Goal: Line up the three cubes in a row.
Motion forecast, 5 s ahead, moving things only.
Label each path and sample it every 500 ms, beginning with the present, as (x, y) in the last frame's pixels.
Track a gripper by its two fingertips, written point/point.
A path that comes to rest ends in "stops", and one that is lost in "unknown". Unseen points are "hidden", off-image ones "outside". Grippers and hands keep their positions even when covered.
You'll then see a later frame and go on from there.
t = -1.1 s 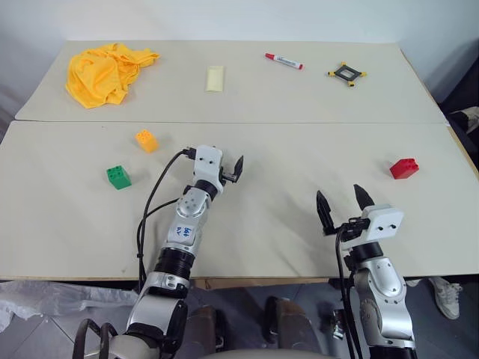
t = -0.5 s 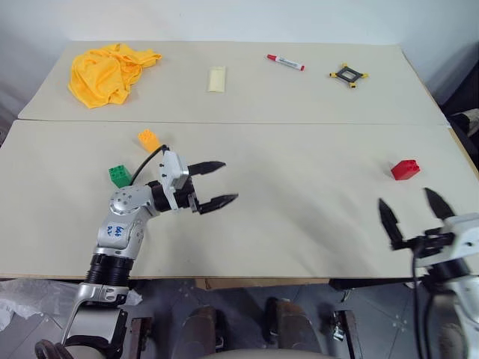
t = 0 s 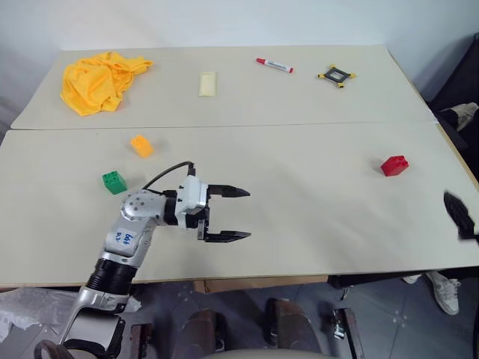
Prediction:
red toy block: (394, 166) (388, 162) (377, 157) (328, 167) (294, 187) (276, 195) (274, 195) (284, 197) stops
green toy block: (115, 182) (117, 180) (118, 179) (117, 179) (116, 178) (113, 180) (111, 182) (123, 176) (124, 176) (146, 171) (199, 174)
orange toy block: (141, 146) (144, 144) (146, 143) (145, 143) (145, 143) (141, 144) (138, 145) (152, 140) (151, 140) (153, 140) (156, 139)
left gripper: (251, 194)/(251, 234) (236, 192)/(237, 232) (227, 186)/(229, 225) (206, 176)/(212, 215) (197, 184)/(203, 222) (160, 181)/(174, 215) (79, 179)/(110, 204) (65, 206)/(100, 211) (104, 178)/(136, 174) (140, 166)/(159, 172) (200, 165)/(208, 183)
right gripper: (445, 191)/(478, 179) (414, 167)/(443, 155) (382, 163)/(398, 151) (325, 177)/(332, 159) (293, 196)/(294, 179) (277, 212)/(275, 183) (268, 220)/(265, 178) (263, 219)/(264, 177) (267, 223)/(268, 182) (281, 221)/(285, 181) (316, 223)/(326, 186)

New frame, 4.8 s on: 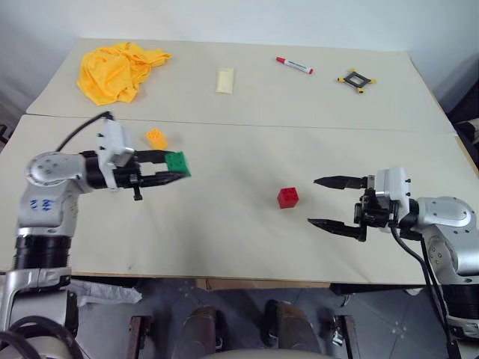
green toy block: (177, 165) (232, 188) (238, 194) (242, 194) stops
orange toy block: (156, 139) (155, 139) (148, 141) (153, 140) (160, 139) (157, 138) (160, 137) hidden (166, 136) (176, 148) (197, 189)
left gripper: (177, 155)/(187, 174) (235, 180)/(238, 196) (229, 166)/(231, 195) (110, 191)/(136, 207) (97, 167)/(131, 178) (130, 129)/(163, 136) (138, 131)/(173, 130) (145, 141)/(181, 134) (157, 137)/(176, 135) (173, 144)/(189, 153) (198, 179)/(204, 198)
right gripper: (307, 219)/(314, 181) (331, 228)/(344, 193) (322, 223)/(338, 187) (274, 215)/(286, 177) (261, 211)/(272, 171) (262, 212)/(273, 173) (266, 215)/(277, 176) (268, 216)/(279, 178) (267, 217)/(279, 179) (275, 221)/(286, 183) (301, 228)/(313, 188)

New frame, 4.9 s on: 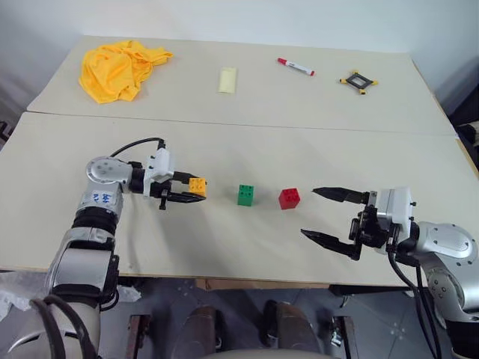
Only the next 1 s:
left gripper: (201, 179)/(207, 197) (185, 175)/(191, 198) (170, 170)/(176, 199)
right gripper: (300, 230)/(312, 190) (307, 220)/(318, 181) (313, 211)/(324, 173)

